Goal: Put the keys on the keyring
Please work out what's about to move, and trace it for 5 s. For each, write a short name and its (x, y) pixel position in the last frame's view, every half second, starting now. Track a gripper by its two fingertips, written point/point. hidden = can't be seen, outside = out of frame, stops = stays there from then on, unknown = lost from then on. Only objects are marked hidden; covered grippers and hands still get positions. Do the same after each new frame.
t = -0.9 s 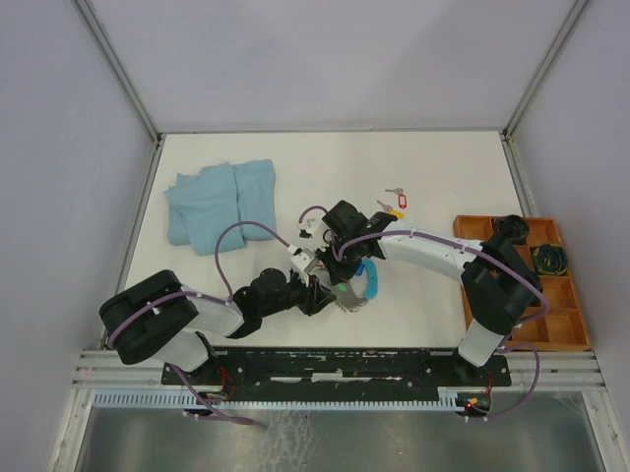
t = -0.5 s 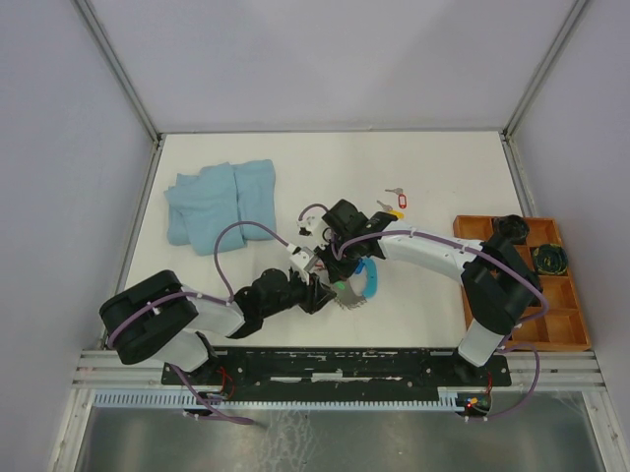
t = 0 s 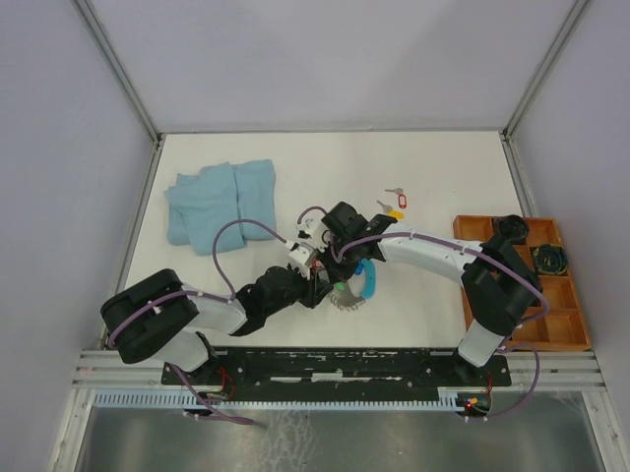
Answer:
robot's left gripper: (326, 281)/(331, 284) (331, 281)/(332, 282) (329, 282)/(329, 282) (324, 288)/(325, 289) (332, 287)/(335, 293) (337, 287)/(340, 298) (346, 290)/(347, 296) (346, 293)/(346, 293) (344, 290)/(344, 290) stops
robot's right gripper: (331, 281)/(331, 281) (333, 279)/(333, 279) (337, 279)/(337, 279) (339, 279)/(339, 279) (344, 283)/(344, 283) (348, 288)/(348, 288) (347, 288)/(347, 288) (351, 286)/(351, 286) (354, 286)/(354, 286) (352, 288)/(352, 288) (351, 290)/(351, 290)

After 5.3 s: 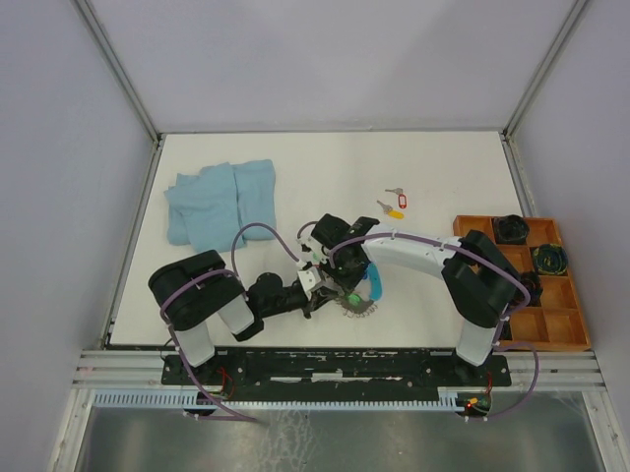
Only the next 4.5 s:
blue-handled keyring with tagged keys: (350, 279) (348, 278) (348, 276) (350, 269) (348, 265) (348, 262) stops
robot's left gripper: (339, 294)/(339, 294) (338, 295)/(338, 295) (332, 290)/(332, 290) (315, 274)/(322, 281) (277, 253)/(299, 263) (260, 260)/(287, 266) (253, 256)/(279, 253) (219, 248)/(246, 247) (212, 262)/(238, 262) (215, 264)/(242, 264)
robot's right gripper: (349, 291)/(349, 291) (348, 286)/(348, 286) (344, 280)/(344, 280) (343, 276)/(343, 276) (340, 268)/(340, 268) (344, 259)/(355, 254) (384, 241)/(416, 235) (428, 250)/(464, 248) (445, 260)/(483, 259) (446, 262)/(484, 261)

